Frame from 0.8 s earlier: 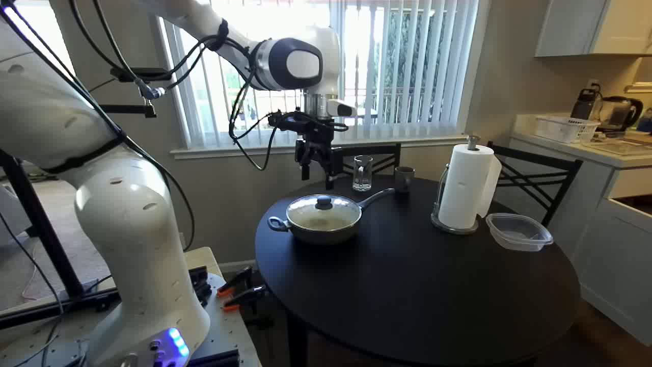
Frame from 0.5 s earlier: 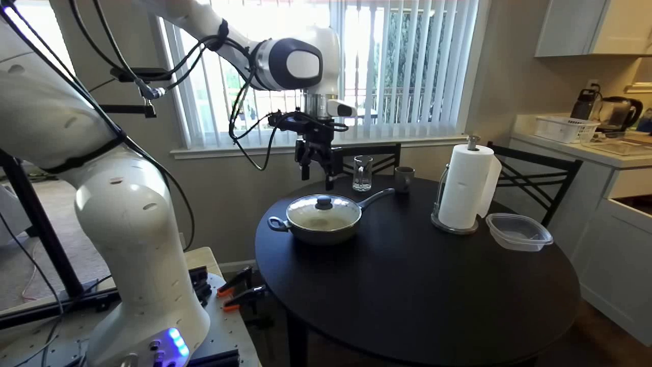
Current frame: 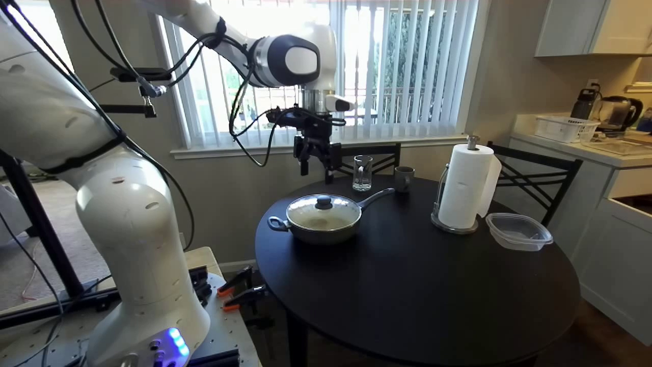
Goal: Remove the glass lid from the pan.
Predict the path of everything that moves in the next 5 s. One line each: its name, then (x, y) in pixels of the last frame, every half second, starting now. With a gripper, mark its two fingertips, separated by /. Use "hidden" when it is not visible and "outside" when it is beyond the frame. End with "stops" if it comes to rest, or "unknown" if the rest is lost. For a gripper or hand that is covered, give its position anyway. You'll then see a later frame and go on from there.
black robot gripper: (304, 174)/(328, 183) (266, 147)/(290, 149) (274, 157)/(291, 160) (297, 178)/(313, 183) (300, 183)/(315, 191) (308, 187)/(322, 194) (312, 190)/(324, 198) (314, 191)/(326, 199) (318, 195)/(328, 204) (323, 200)/(328, 206) (330, 199)/(334, 203)

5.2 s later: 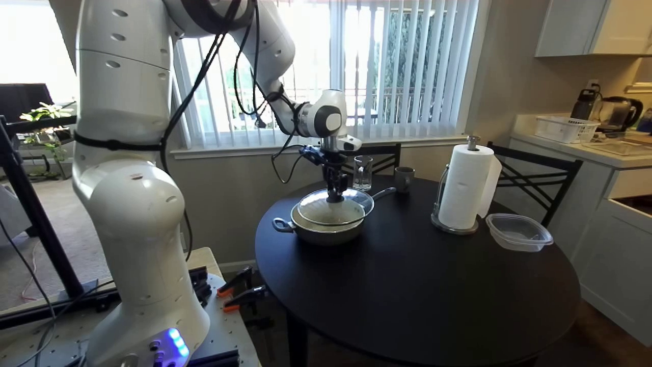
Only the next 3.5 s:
glass lid with black knob: (336, 206) (345, 201) (361, 224) (368, 245) (373, 265) (373, 276) stops
black robot gripper: (333, 197)/(337, 201) (342, 190)/(346, 194) (360, 211)/(364, 217) (368, 230)/(373, 235) (374, 249)/(380, 254) (374, 259)/(379, 265) (377, 256)/(383, 268) (379, 251)/(384, 268)

